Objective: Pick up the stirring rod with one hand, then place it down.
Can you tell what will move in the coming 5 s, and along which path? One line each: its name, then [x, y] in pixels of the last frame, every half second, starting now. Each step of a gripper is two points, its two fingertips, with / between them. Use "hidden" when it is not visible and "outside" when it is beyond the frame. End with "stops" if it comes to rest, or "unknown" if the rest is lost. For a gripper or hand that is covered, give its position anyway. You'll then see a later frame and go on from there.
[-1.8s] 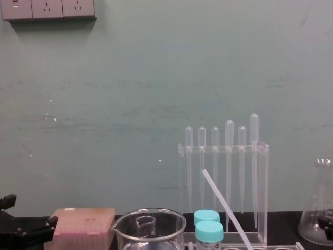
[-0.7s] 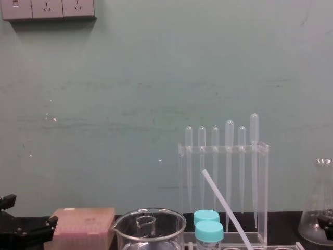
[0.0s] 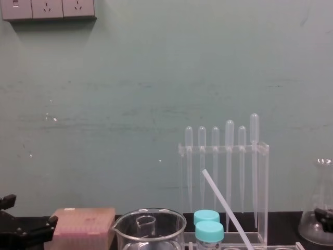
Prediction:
white plastic stirring rod: [241, 233] [241, 233] [241, 233] [241, 233] [241, 233] [241, 233] [242, 233] [245, 225] [251, 191] [269, 132] [282, 97]
right black gripper: [317, 215]/[332, 203] [259, 166]/[294, 157] [216, 178]/[247, 167] [198, 193]/[227, 180] [192, 195]/[222, 182] [197, 192]/[218, 183] [203, 190]/[214, 185] [211, 180]/[216, 178] [228, 140]/[234, 138] [254, 78]/[260, 77] [268, 43]/[274, 43]

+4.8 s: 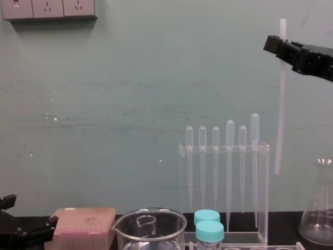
white plastic stirring rod: [282, 97] [281, 98] [281, 99] [280, 100] [279, 103] [281, 103] [277, 118] [266, 152] [258, 183] [255, 205] [257, 222]
right black gripper: [268, 43]/[274, 43] [267, 44]/[273, 43] [266, 44]/[273, 44] [266, 45]/[272, 45] [265, 49]/[271, 48] [266, 48]/[272, 48] [261, 62]/[267, 61] [247, 97]/[253, 96] [238, 130]/[244, 128] [233, 153]/[239, 151] [233, 171]/[238, 169]

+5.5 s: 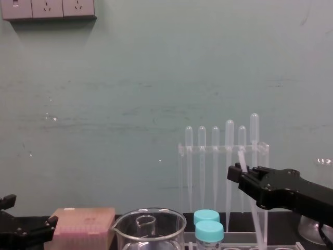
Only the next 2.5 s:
white plastic stirring rod: [257, 224] [246, 230] stops
right black gripper: [231, 173]/[239, 170] [226, 173]/[246, 164] [289, 183]/[323, 172] [316, 212]/[332, 201] [315, 210]/[332, 199] [315, 209]/[332, 198]

